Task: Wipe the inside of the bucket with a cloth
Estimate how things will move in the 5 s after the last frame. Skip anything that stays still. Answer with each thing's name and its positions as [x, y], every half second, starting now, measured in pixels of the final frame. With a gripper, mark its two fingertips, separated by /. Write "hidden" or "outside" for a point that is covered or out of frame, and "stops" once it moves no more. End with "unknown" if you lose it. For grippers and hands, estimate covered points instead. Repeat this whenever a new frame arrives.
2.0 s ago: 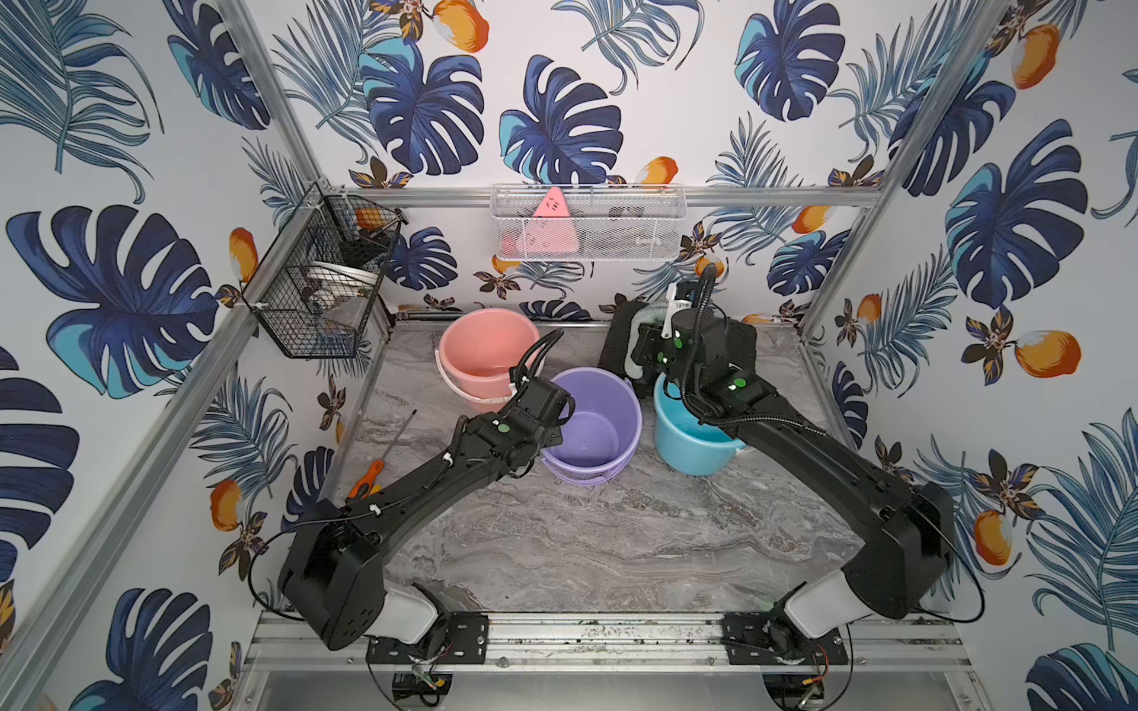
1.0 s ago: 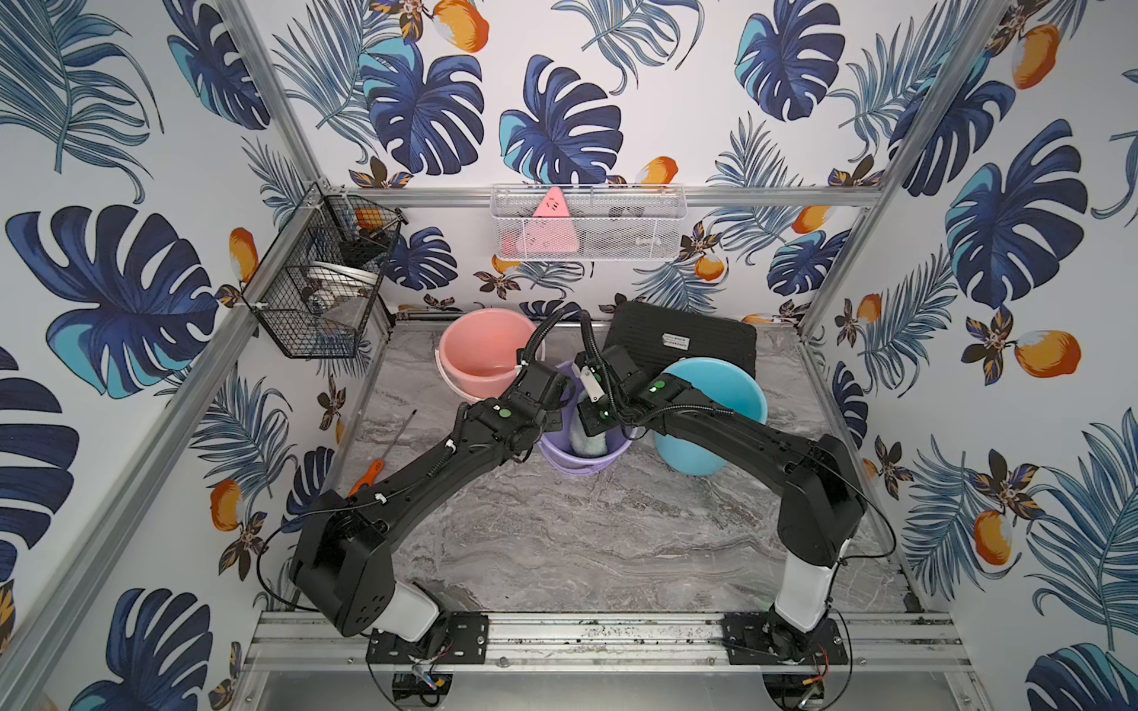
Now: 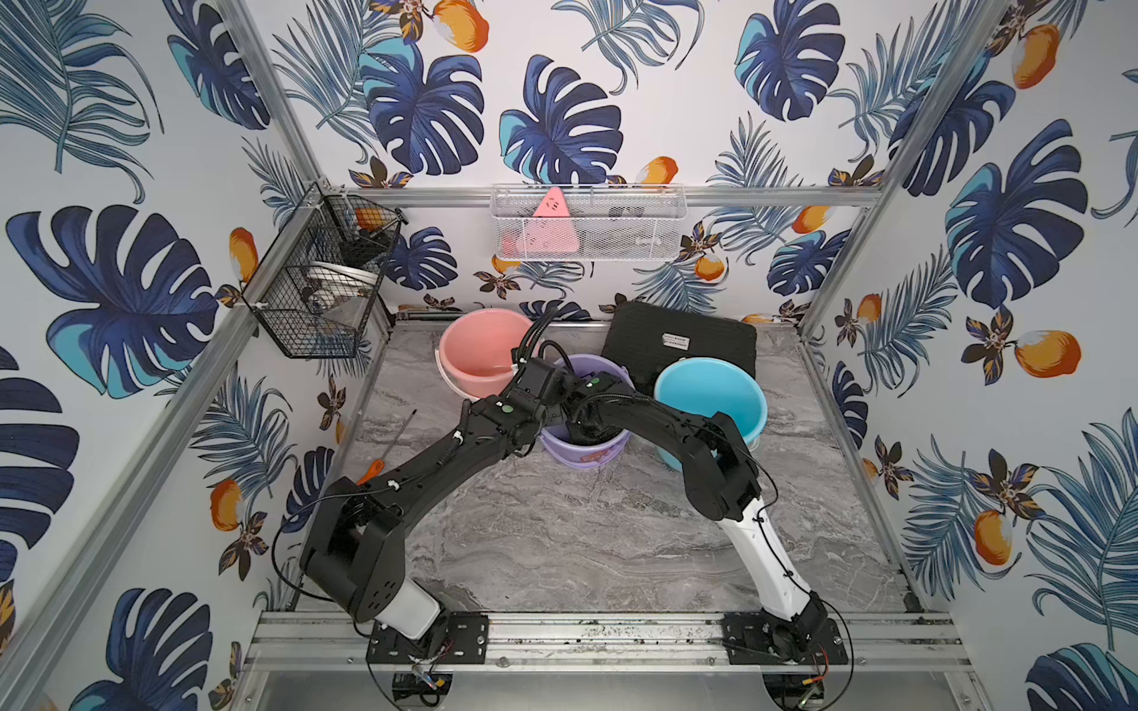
pale green cloth: [583, 432] hidden hidden [583, 443] hidden hidden [580, 449] [583, 453] [590, 452] stops
robot's right gripper: [595, 440]/[597, 439] [549, 461]/[551, 461] [538, 450]/[539, 450] [581, 435]/[583, 434] [600, 443]/[602, 442] [572, 476]/[573, 475] [542, 447]/[543, 448] [564, 455]/[566, 455] [605, 443]/[607, 442] [606, 440]/[608, 439] [568, 465]/[570, 465]

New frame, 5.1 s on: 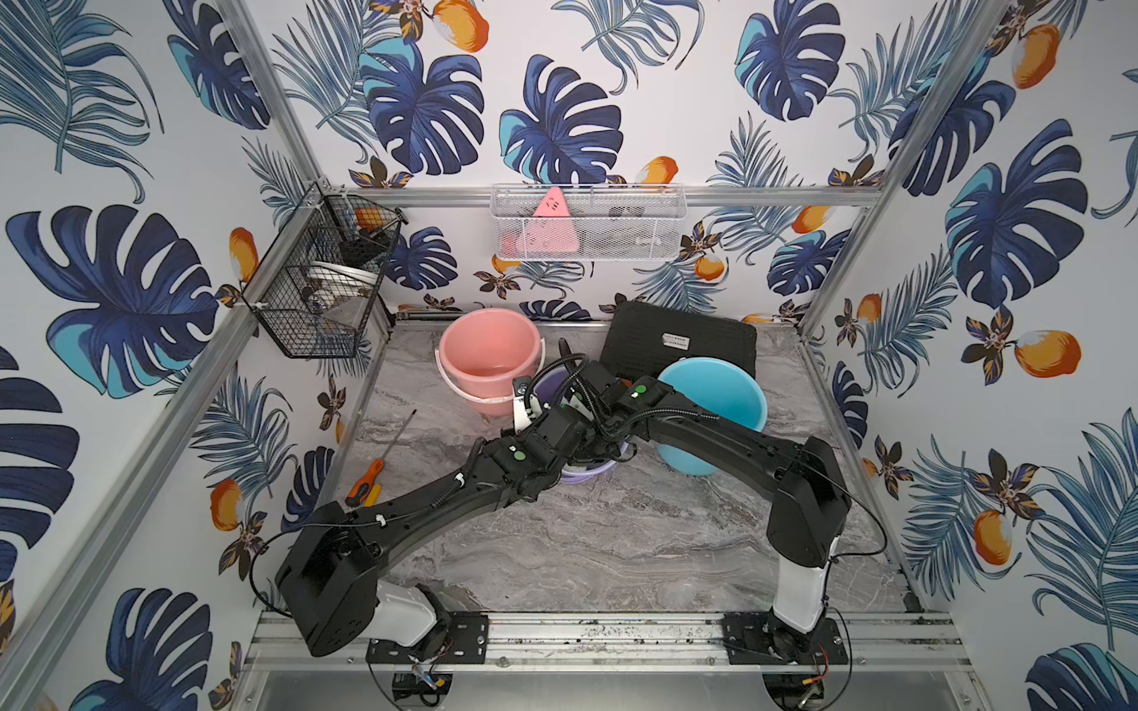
pale green cloth: [589, 460] [589, 460] [606, 430] [599, 448] [583, 460] [583, 459] [606, 427] [585, 464] [649, 492] [661, 463] [614, 443]
robot's right gripper: [563, 465]/[564, 465] [586, 460]/[588, 460] [622, 417]/[624, 417] [617, 442]/[619, 442] [576, 464]/[578, 464] [591, 459]/[593, 459] [619, 420]/[621, 420] [595, 467]/[597, 467] [666, 492]/[669, 492] [653, 434]/[655, 434] [605, 424]/[607, 425]

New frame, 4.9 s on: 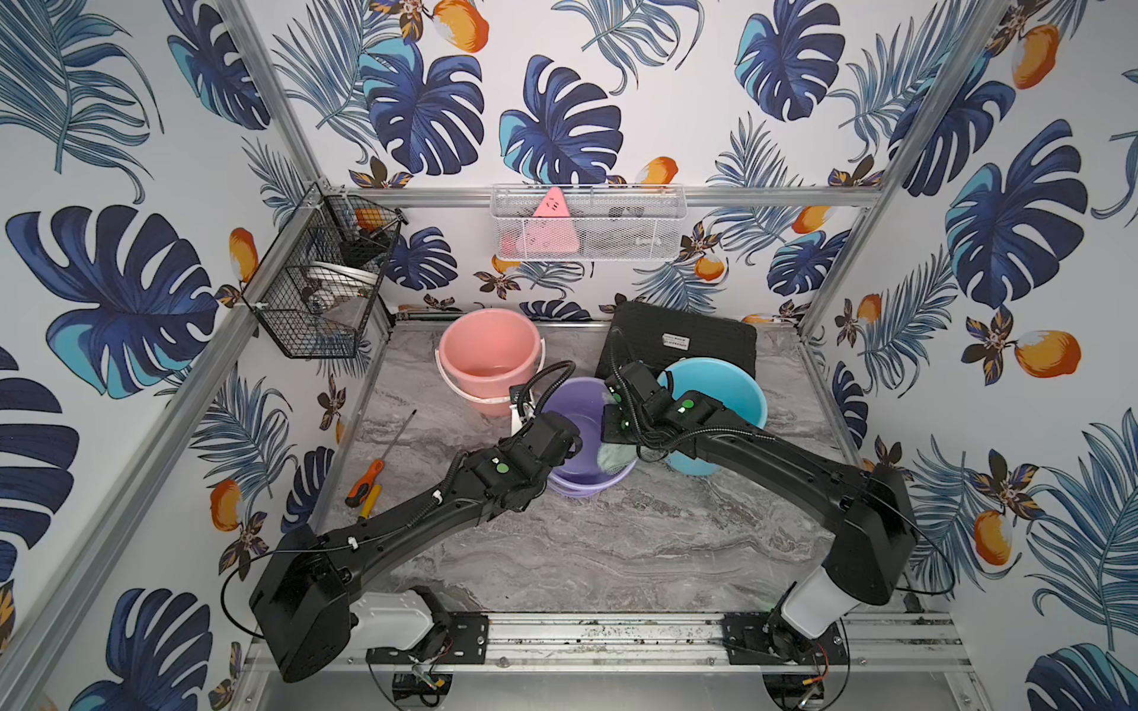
pale green cloth: [615, 446] [606, 428] [583, 412] [603, 434] [603, 456] [590, 445] [593, 439] [607, 451] [614, 464] [604, 473] [603, 459]
robot's right gripper: [609, 425]/[611, 425] [599, 409]/[601, 409] [570, 403]/[571, 403] [603, 410]/[605, 410] [606, 457]/[608, 456] [599, 428]/[601, 428] [563, 412]/[565, 412] [595, 414]/[597, 414] [626, 443]/[628, 443] [613, 467]/[615, 467] [619, 438]/[621, 438]

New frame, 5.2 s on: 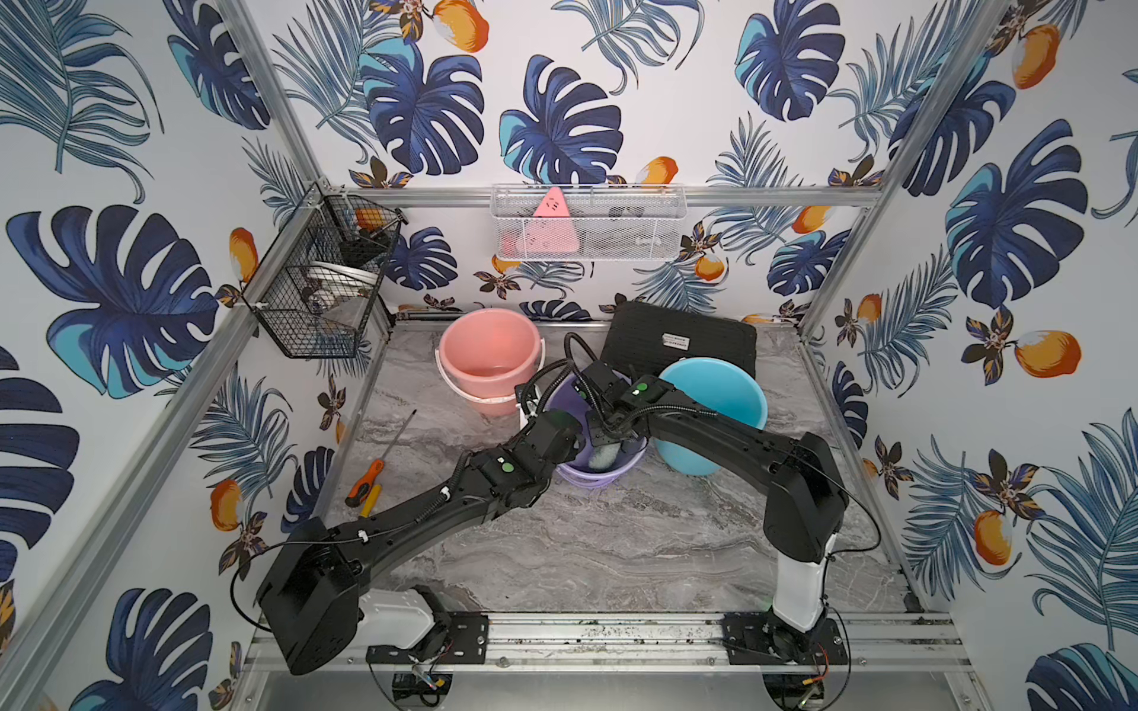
pale green cloth: [603, 451] [588, 445] [593, 426] [592, 423] [610, 431] [606, 450] [579, 450] [579, 446] stops
robot's right gripper: [608, 428]/[610, 428] [590, 426]/[592, 426] [592, 416]/[594, 415] [597, 405]/[599, 404] [629, 406]/[631, 406] [612, 437]/[614, 436] [583, 425]/[584, 425] [576, 435]/[578, 434] [584, 436]/[585, 435] [598, 431]/[599, 431] [572, 455]/[574, 455]

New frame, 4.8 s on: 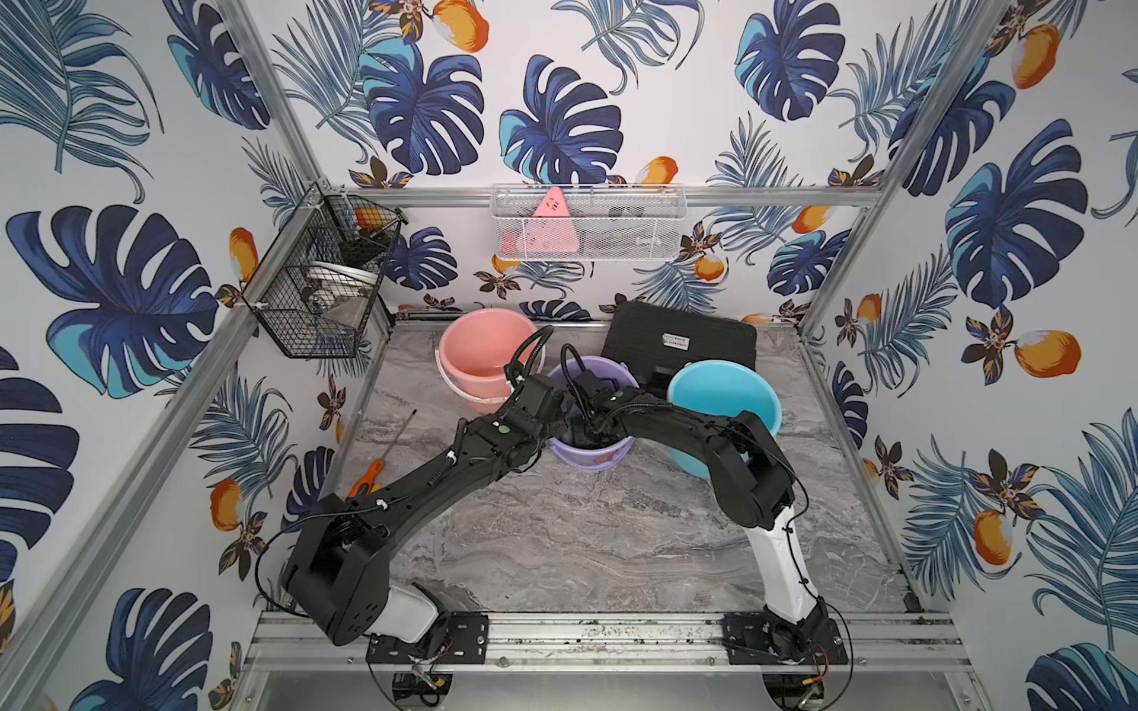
robot's left gripper: [544, 416]/[548, 414] [540, 425]/[545, 424] [546, 425]/[550, 424] [547, 420]/[552, 419] [550, 419]/[554, 417] [541, 422]/[546, 421] [539, 424]/[544, 423] [529, 427]/[534, 426] [525, 427]/[530, 426] [525, 428]/[529, 427] [530, 437]/[534, 437]
robot's right gripper: [587, 444]/[589, 443] [571, 443]/[573, 443] [574, 436]/[576, 436] [587, 411]/[588, 410] [588, 407]/[590, 407] [554, 426]/[556, 426] [594, 426]/[596, 425] [560, 451]/[562, 451] [569, 452]/[571, 452] [603, 425]/[605, 424] [561, 396]/[564, 395]

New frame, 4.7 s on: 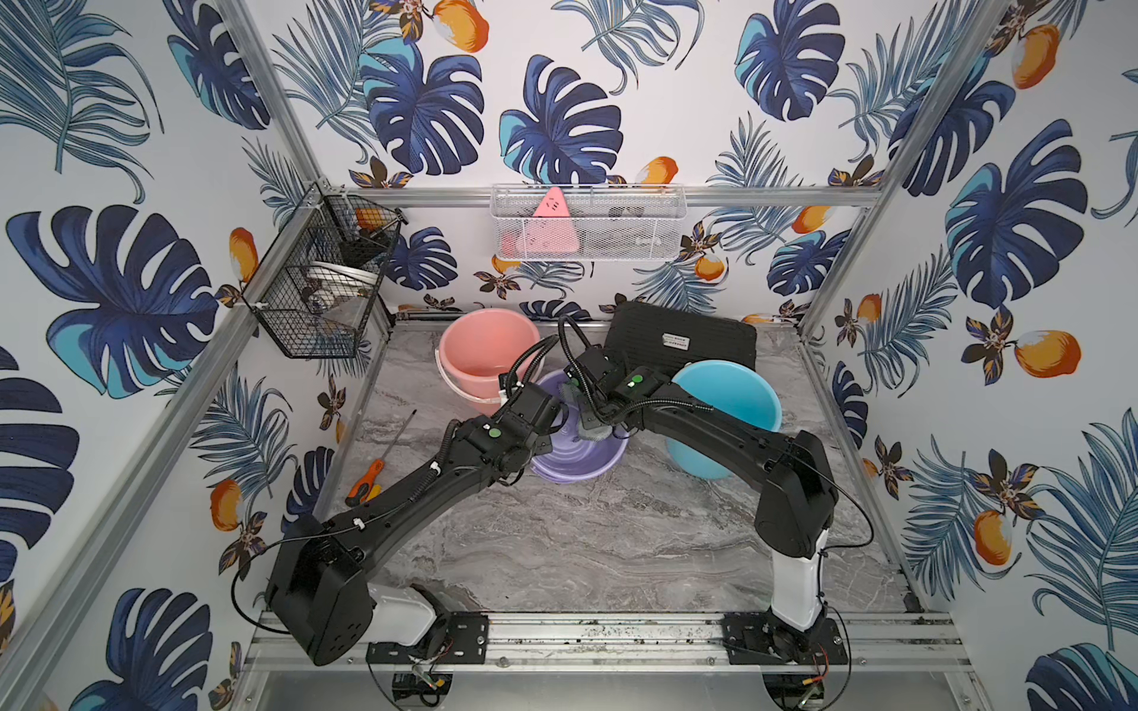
pale green cloth: [592, 423] [583, 417] [575, 420] [569, 458] [578, 454] [599, 430] [583, 414] [588, 414] [597, 443] [574, 466] [596, 459]
robot's right gripper: [598, 408]/[600, 407] [555, 394]/[557, 394] [600, 394]/[602, 394] [598, 452]/[600, 451] [585, 468]/[587, 467] [615, 415]/[617, 415] [549, 408]/[551, 407] [590, 392]/[592, 392] [617, 437]/[619, 437] [584, 474]/[586, 474] [617, 472]/[620, 472]

